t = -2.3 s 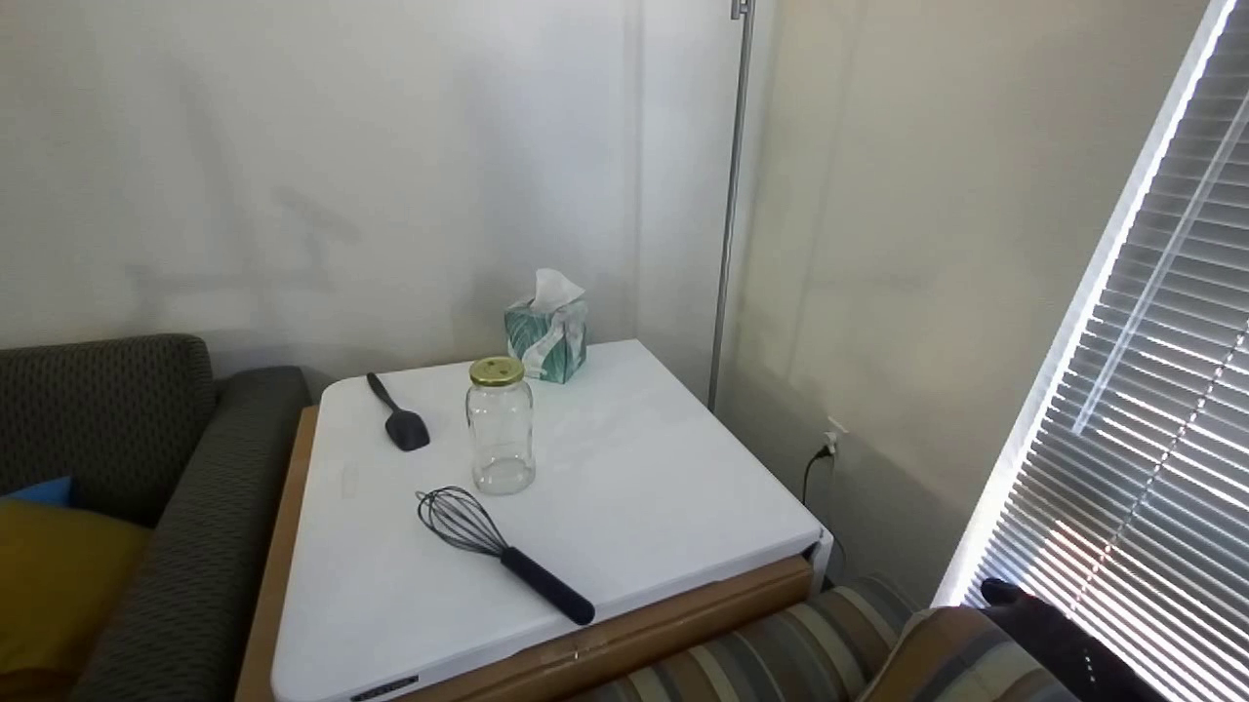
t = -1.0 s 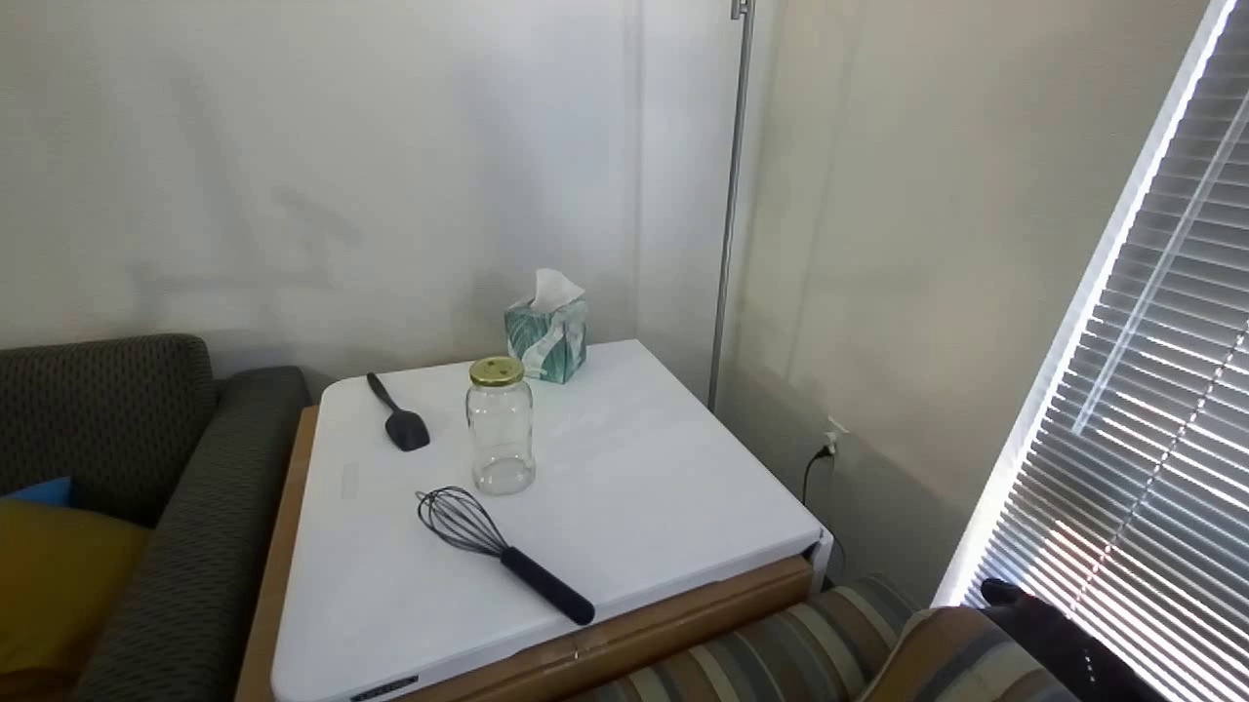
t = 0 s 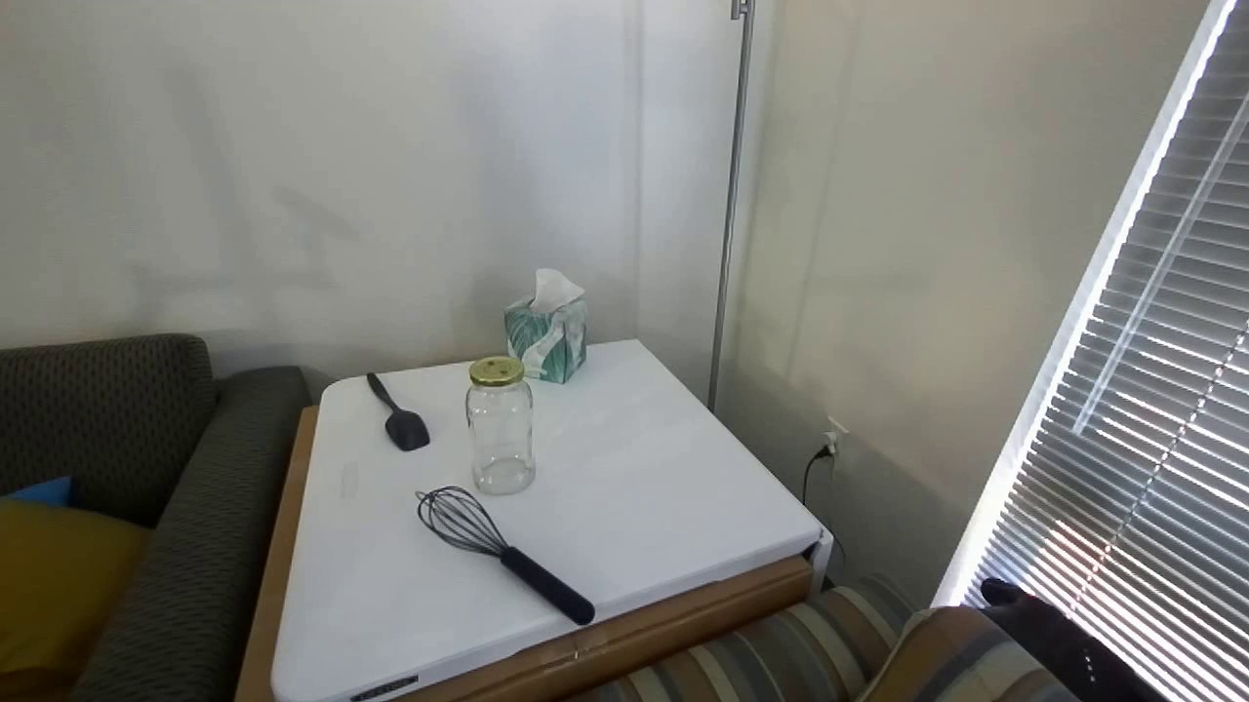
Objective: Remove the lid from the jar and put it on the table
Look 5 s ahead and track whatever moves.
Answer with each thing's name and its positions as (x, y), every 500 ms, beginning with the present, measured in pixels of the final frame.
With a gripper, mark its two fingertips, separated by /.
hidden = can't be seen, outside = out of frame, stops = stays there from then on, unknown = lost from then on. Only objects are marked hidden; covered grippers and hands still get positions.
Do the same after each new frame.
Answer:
gripper: outside outside outside outside outside outside/(441, 35) (661, 83)/(533, 102) (592, 123)/(485, 122) (541, 156)/(446, 166) (536, 204)/(446, 211) (530, 266)/(445, 259)

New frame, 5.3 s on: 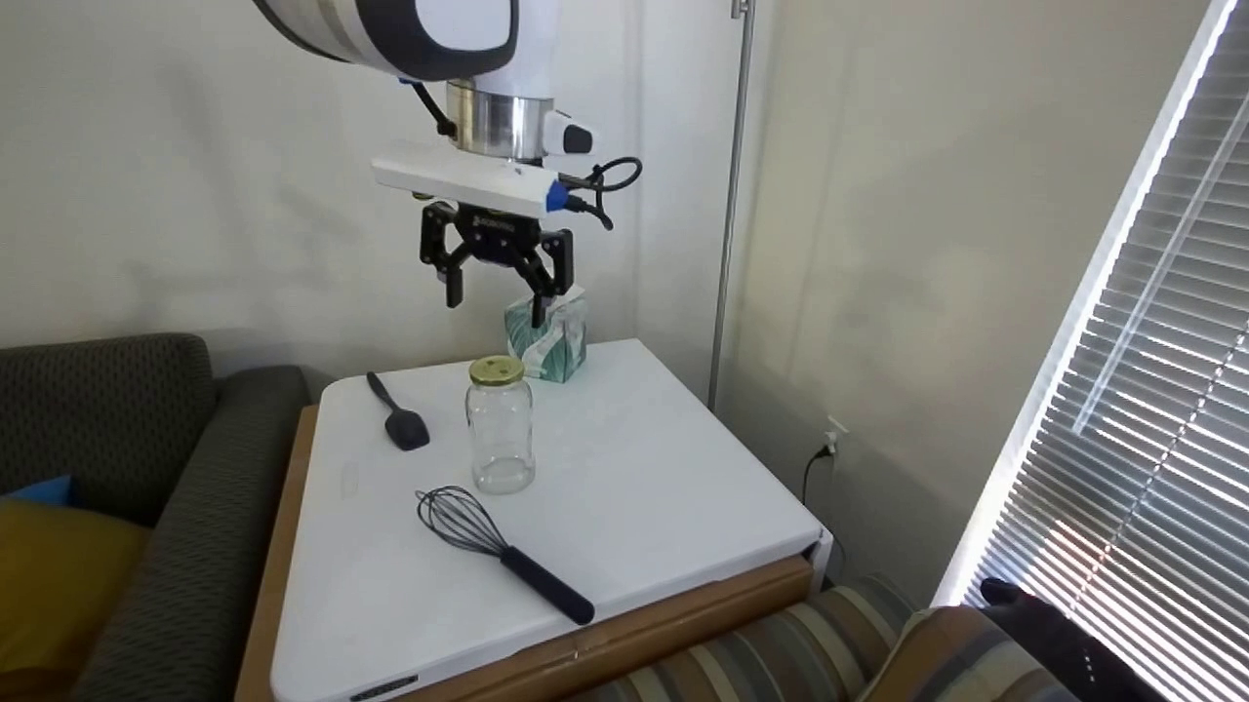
gripper: (536, 321)/(459, 305) (537, 332)/(468, 319) (530, 353)/(464, 342) (534, 367)/(469, 358) (528, 376)/(463, 367) (520, 377)/(454, 368) (525, 382)/(460, 376) (525, 391)/(462, 385) (529, 387)/(467, 380) (521, 388)/(467, 377) (515, 387)/(470, 376)

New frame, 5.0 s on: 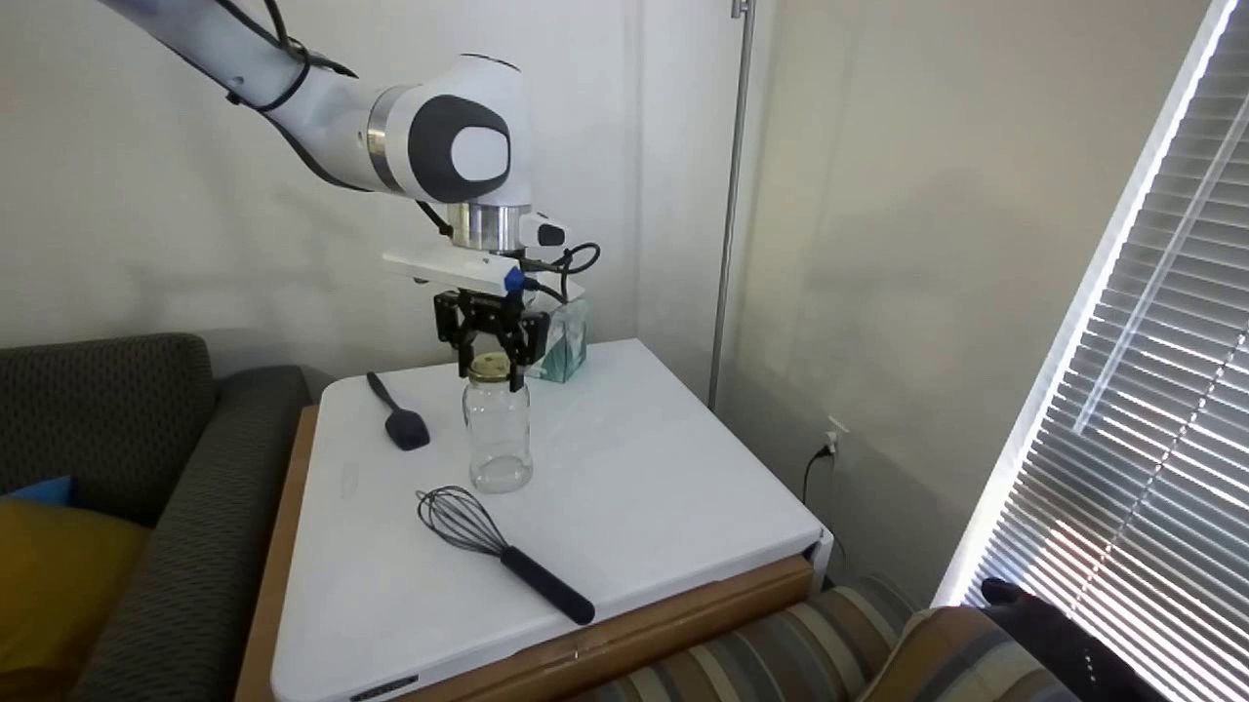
gold jar lid: (492, 367) (493, 354) (498, 343) (522, 349) (555, 386) (574, 442) (591, 494) (591, 527) (597, 531) stops
gripper: (515, 387)/(470, 376) (514, 379)/(469, 369) (519, 360)/(474, 350) (548, 366)/(502, 355) (582, 406)/(535, 391) (593, 477)/(548, 455) (612, 520)/(579, 490) (601, 565)/(576, 529) (605, 560)/(590, 523) stops

